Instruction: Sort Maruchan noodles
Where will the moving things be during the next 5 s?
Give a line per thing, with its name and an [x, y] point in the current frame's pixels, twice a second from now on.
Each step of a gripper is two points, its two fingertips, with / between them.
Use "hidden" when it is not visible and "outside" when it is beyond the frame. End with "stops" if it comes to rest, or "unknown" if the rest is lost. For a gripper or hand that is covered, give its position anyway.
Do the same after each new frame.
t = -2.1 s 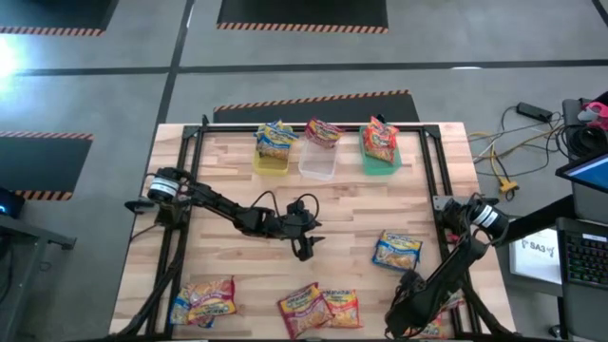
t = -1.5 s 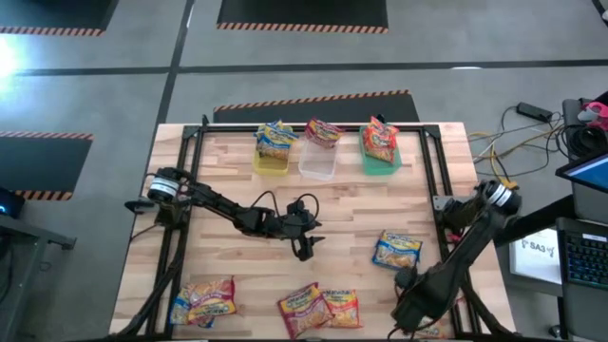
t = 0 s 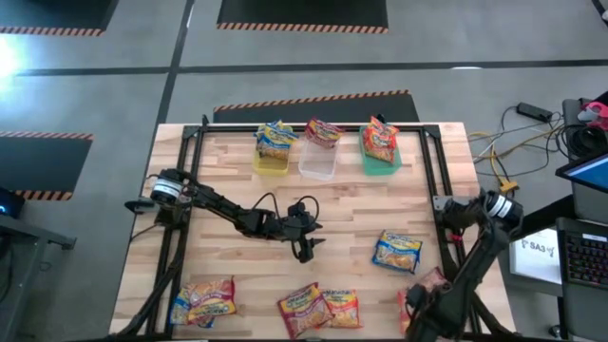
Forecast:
blue noodle packet: [397, 252] [397, 252] [393, 245] [386, 238] [382, 233] [381, 232] [381, 232] [381, 232] [382, 231] [382, 231] [383, 226]
maroon noodle packet: [427, 288] [427, 280] [424, 269] [416, 262] [405, 260] [400, 260] [399, 260] [399, 260] [399, 260] [398, 260] [390, 253]
orange noodle packet: [421, 313] [421, 313] [419, 308] [415, 303] [407, 307] [403, 310] stops
robot's left gripper: [322, 228]/[325, 239] [322, 228]/[325, 239] [322, 228]/[325, 239] [349, 249]/[347, 262] [372, 254]/[369, 267] [372, 253]/[370, 266] [375, 252]/[375, 264] [377, 254]/[378, 264] [385, 261]/[387, 271] [385, 260]/[386, 271] [375, 230]/[377, 242]
robot's right gripper: [437, 327]/[447, 317] [444, 313]/[453, 303] [435, 285]/[443, 277] [424, 279]/[432, 270] [406, 284]/[413, 274] [399, 286]/[407, 275] [414, 277]/[419, 265] [412, 269]/[416, 258] [399, 269]/[403, 257] [386, 267]/[390, 255] [376, 250]/[380, 238]

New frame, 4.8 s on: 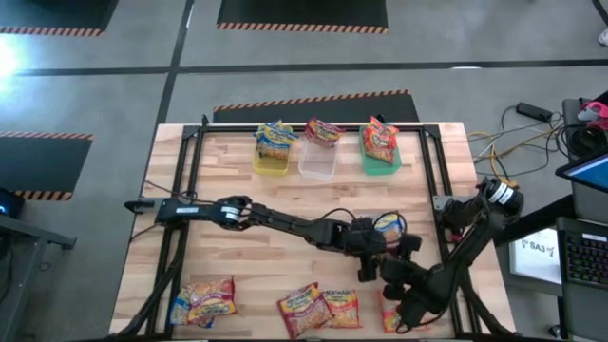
maroon noodle packet: [396, 258] [382, 244] [372, 241] [370, 242] [367, 244] [364, 247] [361, 249] [357, 245] [353, 228] [341, 196] [329, 164]
robot's left gripper: [381, 246]/[382, 258] [364, 207]/[367, 219] [344, 216]/[346, 228] [348, 235]/[350, 247] [349, 238]/[352, 250] [351, 239]/[353, 250] [349, 237]/[352, 249] [350, 230]/[352, 242] [338, 208]/[343, 219] [321, 191]/[327, 201] [304, 183]/[312, 192]
robot's right gripper: [381, 260]/[385, 248] [369, 231]/[373, 220] [387, 232]/[392, 220] [381, 240]/[386, 232] [378, 240]/[384, 233] [368, 244]/[373, 236] [366, 247]/[368, 243] [366, 244]/[366, 244] [358, 219]/[358, 219] [346, 187]/[346, 186] [337, 150]/[337, 150]

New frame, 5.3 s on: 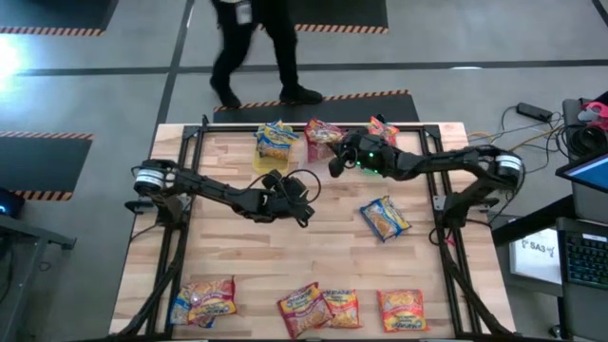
maroon noodle packet: [322, 145] [320, 143] [321, 145] [322, 147] [324, 150] [323, 153] [322, 151] [321, 147] [319, 140] [317, 132] [321, 133]
robot's left gripper: [299, 180]/[307, 189] [294, 180]/[302, 188] [294, 180]/[302, 188] [294, 180]/[302, 188] [294, 180]/[302, 189] [289, 182]/[297, 190] [288, 183]/[296, 191] [283, 185]/[291, 192] stops
robot's right gripper: [328, 142]/[328, 142] [323, 138]/[323, 138] [323, 144]/[324, 144] [323, 142]/[328, 137] [329, 147]/[334, 142] [325, 150]/[331, 143] [322, 150]/[328, 141] [324, 148]/[325, 148] [321, 137]/[321, 137] [320, 127]/[320, 127] [327, 129]/[327, 129]

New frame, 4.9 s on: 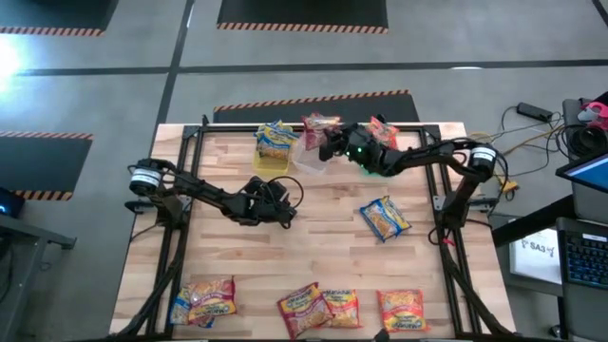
maroon noodle packet: [321, 133] [322, 135] [321, 136] [321, 138] [320, 139] [319, 140] [320, 140] [320, 141] [321, 142] [322, 144] [324, 146]
clear plastic container: [312, 152] [311, 152] [313, 152] [314, 152] [315, 151] [316, 151] [318, 151] [319, 151] [321, 151] stops
robot's left gripper: [280, 185]/[288, 193] [281, 184]/[289, 191] [305, 162]/[312, 172] [305, 148]/[308, 151] [315, 147]/[316, 149] [314, 147]/[316, 148] [312, 145]/[313, 146] [315, 141]/[317, 143] [317, 142]/[318, 143] [316, 143]/[317, 144] [305, 145]/[307, 147]
robot's right gripper: [325, 129]/[325, 129] [326, 132]/[326, 132] [324, 135]/[324, 135] [323, 137]/[323, 137] [322, 135]/[322, 135] [319, 139]/[320, 139] [321, 146]/[328, 142] stops

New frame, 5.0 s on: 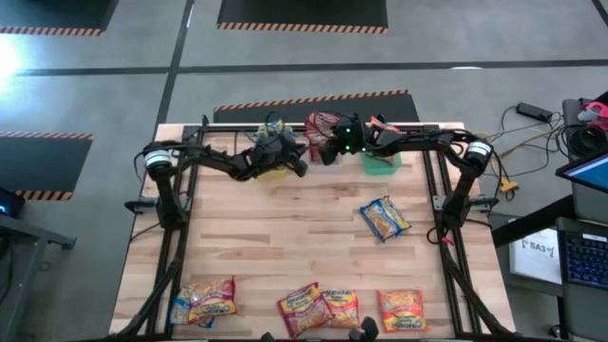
orange noodle packet: [402, 311] [402, 311] [402, 311] [402, 311] [402, 311] [401, 305] [386, 290] [374, 278] [371, 277] [366, 274] [361, 272]
robot's left gripper: [305, 145]/[307, 147] [302, 164]/[303, 166] [307, 203]/[308, 205] [307, 228]/[307, 238] [308, 243]/[306, 254] [315, 245]/[314, 257] stops
robot's right gripper: [319, 147]/[325, 142] [331, 169]/[337, 162] [362, 216]/[369, 209] [388, 269]/[393, 259] [397, 299]/[398, 287] [398, 307]/[397, 293] [378, 278]/[381, 266] [371, 274]/[372, 261] [376, 281]/[374, 268] [374, 288]/[372, 275] [360, 274]/[361, 262]

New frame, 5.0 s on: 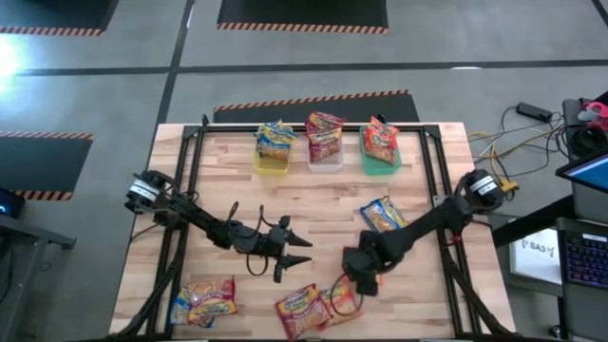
blue noodle packet: [385, 219] [385, 218] [388, 217] [388, 217] [388, 217] [389, 218] [397, 223] [402, 228] stops
orange noodle packet: [361, 272] [349, 237] [346, 215] [347, 215] [345, 215] [349, 215] [354, 214] [350, 213] stops
robot's left gripper: [313, 247]/[312, 259] [312, 248]/[311, 259] [311, 248]/[311, 259] [311, 245]/[311, 256] [311, 242]/[312, 254] [311, 242]/[312, 254] [311, 242]/[312, 254] [311, 233]/[313, 244] [315, 216]/[319, 222] [325, 213]/[330, 218] [327, 216]/[333, 220]
robot's right gripper: [360, 274]/[361, 262] [342, 238]/[347, 228] [341, 216]/[346, 206] [353, 225]/[347, 214] [352, 222]/[346, 212] [353, 224]/[350, 213] [356, 221]/[363, 214] [338, 208]/[347, 204] [357, 207]/[363, 199] [363, 203]/[368, 195] [359, 204]/[363, 198]

